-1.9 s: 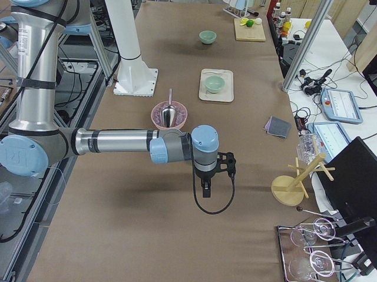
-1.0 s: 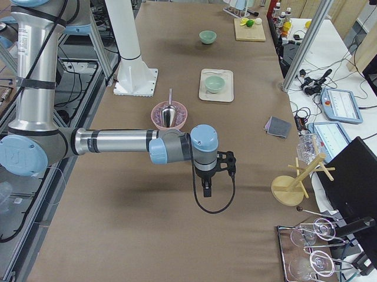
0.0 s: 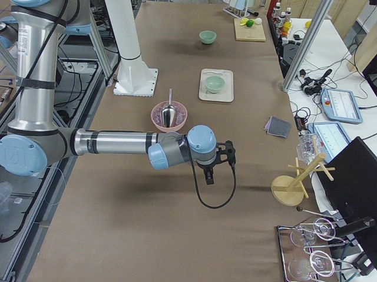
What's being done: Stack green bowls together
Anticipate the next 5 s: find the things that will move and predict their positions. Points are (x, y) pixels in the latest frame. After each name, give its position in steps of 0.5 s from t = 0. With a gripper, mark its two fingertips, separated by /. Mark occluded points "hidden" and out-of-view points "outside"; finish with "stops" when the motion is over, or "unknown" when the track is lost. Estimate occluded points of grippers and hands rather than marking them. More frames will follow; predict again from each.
robot's left gripper: outside outside outside (215, 9)/(212, 13) (211, 20)/(208, 23) (209, 25)/(207, 29) (208, 27)/(207, 31) (209, 28)/(207, 32) (209, 29)/(208, 32) stops
robot's right gripper: (207, 159)/(210, 179) (218, 143)/(221, 162) (220, 148)/(224, 166) (218, 154)/(220, 171) stops

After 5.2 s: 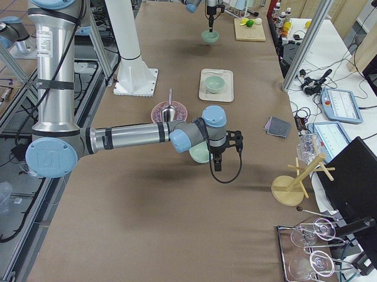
light green bowl: (210, 36) (211, 46) (212, 55) (213, 64) (214, 71) (214, 78) (215, 80) (215, 81) stops
robot's left gripper: (210, 31)/(210, 31) (213, 34)/(214, 34) (212, 46)/(212, 46) (210, 59)/(210, 60) (210, 69)/(210, 69) (210, 71)/(210, 71) (211, 73)/(211, 73) stops

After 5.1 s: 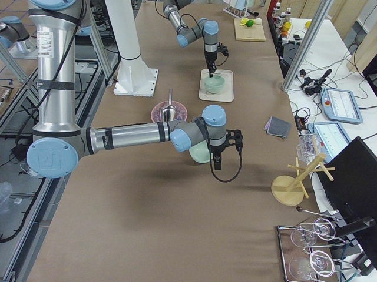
robot's left gripper: (210, 76)/(211, 76) (210, 76)/(211, 76) (210, 75)/(210, 76) (210, 75)/(211, 76) (209, 72)/(211, 75) (208, 55)/(210, 60) (209, 31)/(208, 35) (210, 17)/(207, 21) stops
robot's right gripper: (217, 151)/(218, 168) (217, 151)/(218, 168) (217, 151)/(218, 168) (217, 151)/(218, 168) (217, 151)/(218, 168) (216, 153)/(217, 170) (211, 154)/(212, 170) (207, 149)/(207, 165) (204, 152)/(203, 164) (202, 155)/(202, 166) (201, 159)/(201, 163)

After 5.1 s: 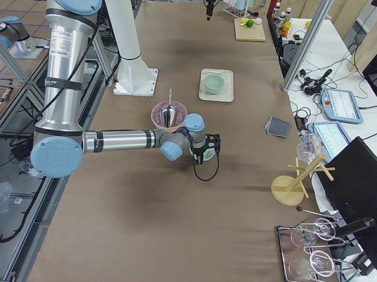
light green bowl: (203, 150) (208, 141) (214, 130) (215, 110) (216, 91) (216, 77) (215, 76) (214, 78) stops
robot's left gripper: (210, 16)/(207, 20) (210, 15)/(208, 19) (212, 8)/(209, 12) outside stops
robot's right gripper: (201, 160)/(201, 162) (204, 156)/(204, 156) (215, 141)/(215, 141) (223, 114)/(223, 115) (219, 92)/(219, 93) (215, 83)/(214, 83) (212, 83)/(212, 83) (212, 85)/(212, 85) stops

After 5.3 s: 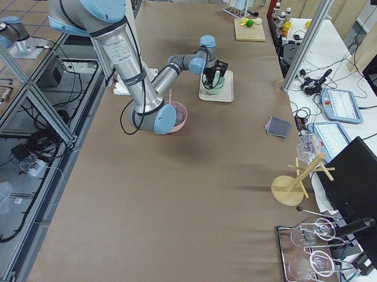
robot's right gripper: (211, 87)/(211, 88) (211, 87)/(211, 88) (212, 87)/(211, 88) (212, 87)/(211, 88) (211, 87)/(211, 88) (213, 87)/(212, 90) (215, 80)/(212, 90) (219, 81)/(216, 92) (225, 92)/(223, 104) (229, 120)/(229, 134) (218, 159)/(220, 176)

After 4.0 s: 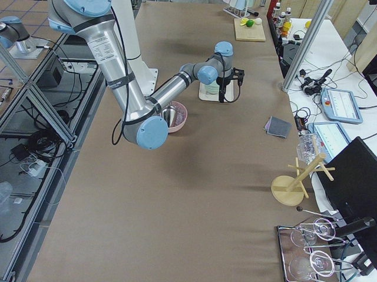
robot's right gripper: (224, 91)/(222, 103) (229, 117)/(229, 131) (219, 156)/(221, 174) (199, 183)/(199, 202) stops

